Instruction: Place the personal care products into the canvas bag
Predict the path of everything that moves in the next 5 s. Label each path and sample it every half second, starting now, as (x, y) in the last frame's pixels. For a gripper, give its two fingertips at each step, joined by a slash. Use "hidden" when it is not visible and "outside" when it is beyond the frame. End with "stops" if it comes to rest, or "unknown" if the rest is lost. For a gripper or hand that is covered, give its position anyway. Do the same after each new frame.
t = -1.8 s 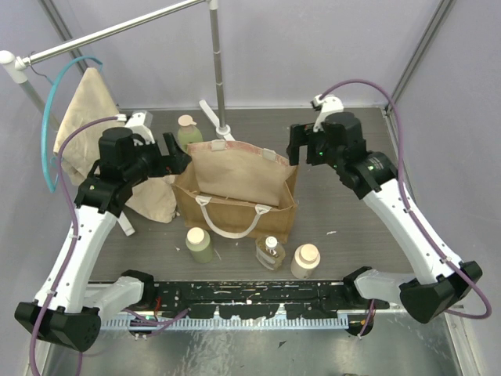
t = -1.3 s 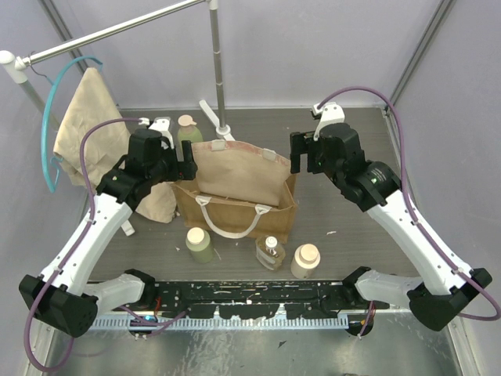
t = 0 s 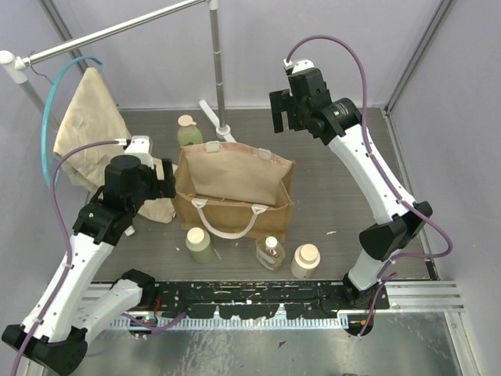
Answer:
green pump bottle: (189, 138) (189, 138) (189, 138) (189, 138) (189, 138) (190, 137) (190, 136) (190, 135) (190, 135) (186, 126) (181, 116)
robot's left gripper: (144, 177)/(174, 178) (149, 168)/(179, 167) (149, 116)/(180, 112) (152, 115)/(179, 110) (164, 111)/(189, 108) (171, 128)/(196, 126) (174, 130)/(198, 128) (182, 129)/(194, 128) (181, 130)/(194, 130) (173, 120)/(187, 120) (165, 97)/(180, 98)
robot's right gripper: (280, 122)/(311, 115) (271, 111)/(302, 103) (269, 144)/(298, 138) (285, 176)/(315, 171) (292, 179)/(322, 173) (289, 177)/(319, 170) stops

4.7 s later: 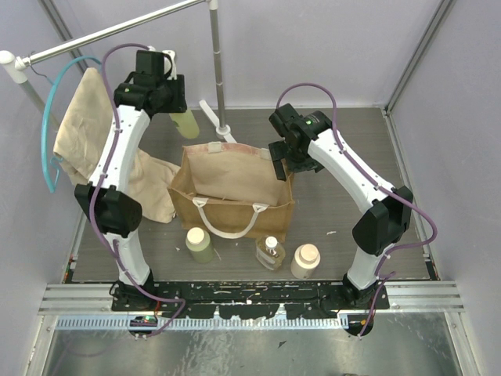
green pump bottle: (182, 119) (181, 114) (176, 134) (197, 157) (210, 182) (202, 191) stops
robot's left gripper: (169, 106)/(184, 106) (164, 96)/(179, 97) (162, 116)/(177, 118) (186, 129)/(200, 131) (203, 165)/(217, 169) (189, 174)/(203, 176) (191, 179)/(205, 180) (184, 173)/(212, 173) (158, 148)/(190, 146) (161, 170)/(191, 170) (157, 173)/(187, 172)
robot's right gripper: (287, 179)/(315, 171) (286, 180)/(315, 172) (286, 180)/(314, 172) (283, 182)/(312, 173) (284, 185)/(312, 176) (283, 185)/(311, 176) (283, 185)/(310, 175) (282, 184)/(310, 173) (277, 176)/(304, 165) (283, 169)/(313, 161) (302, 218)/(334, 217)

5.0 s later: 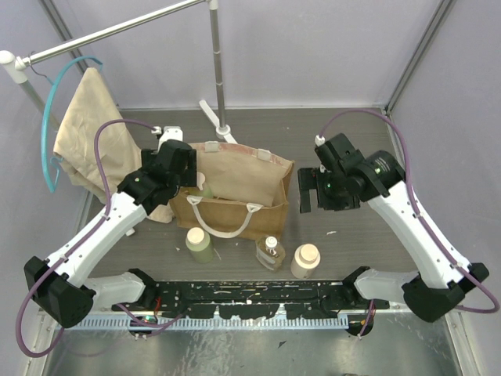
beige bottle: (305, 261) (305, 261) (305, 261) (306, 257) (317, 225) (327, 193) (321, 140) (273, 121) (251, 169) (260, 188) (262, 195)
robot's right gripper: (301, 210)/(333, 208) (297, 251)/(327, 248) (294, 263)/(323, 259) (294, 264)/(322, 259) (296, 265)/(317, 261) (305, 238)/(330, 235) (313, 161)/(340, 160) (283, 119)/(309, 114) (234, 162)/(256, 151) (246, 194)/(267, 185) (251, 204)/(272, 195)

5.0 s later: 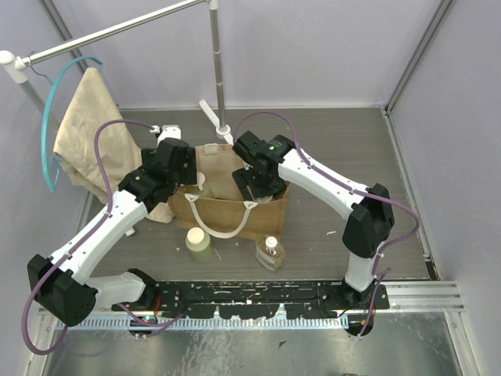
beige bottle: (262, 195) hidden (261, 208) (261, 208) hidden (261, 208) (261, 208) (261, 208) (261, 208) hidden (261, 208)
clear amber bottle: (270, 253) (270, 253) (270, 253) (270, 253) (270, 253) (270, 253) (268, 254) (266, 255) (262, 249) (239, 230) (231, 186)
robot's right gripper: (251, 205)/(271, 196) (253, 212)/(272, 202) (250, 208)/(273, 196) (250, 187)/(277, 172) (249, 232)/(270, 207) (259, 261)/(278, 237) (261, 266)/(279, 243) (260, 259)/(270, 245) (255, 256)/(266, 241) (233, 221)/(246, 206) (221, 167)/(235, 156)

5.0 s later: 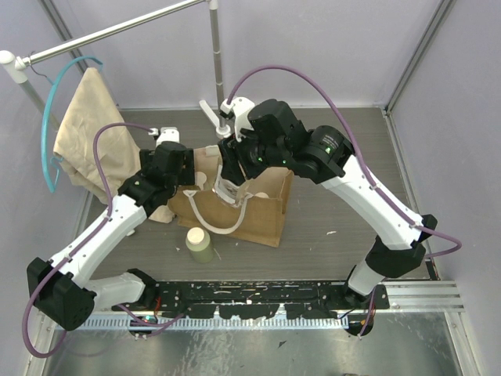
clear amber bottle: (231, 186) (230, 173) (239, 180) hidden hidden (238, 197) stops
robot's left gripper: (156, 172)/(185, 170) (157, 171)/(186, 170) (161, 169)/(189, 169) (161, 167)/(190, 167) (161, 168)/(190, 167) (161, 168)/(189, 167) (157, 163)/(186, 162) (135, 160)/(167, 155) (166, 227)/(194, 232) (177, 241)/(203, 246) (187, 232)/(210, 235)
robot's right gripper: (223, 173)/(238, 161) (219, 154)/(235, 145) (229, 179)/(244, 171) (235, 191)/(249, 183) (234, 200)/(247, 192) (233, 196)/(257, 182) (251, 144)/(282, 135) (270, 172)/(299, 163) (271, 173)/(298, 163) (272, 169)/(300, 160) (274, 169)/(301, 159)

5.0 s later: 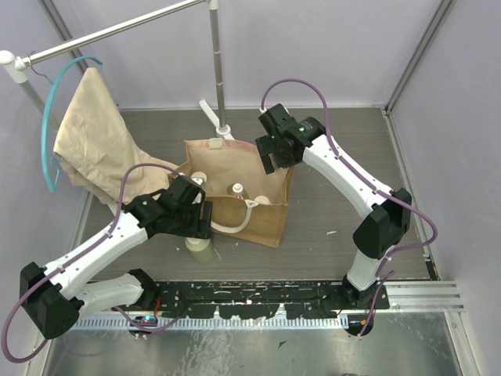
green bottle with cream cap: (200, 245) (198, 247) (198, 247) (200, 248) (199, 249) (195, 247) (190, 256) (190, 258) (190, 258) (192, 258) (199, 238)
robot's left gripper: (189, 232)/(210, 234) (181, 237)/(207, 239) (183, 234)/(206, 237) (192, 237)/(208, 240) (188, 237)/(203, 240) (181, 235)/(196, 238) (181, 241)/(195, 245) (175, 244)/(202, 251) (179, 252)/(206, 257) (183, 254)/(204, 258) (187, 234)/(208, 239)

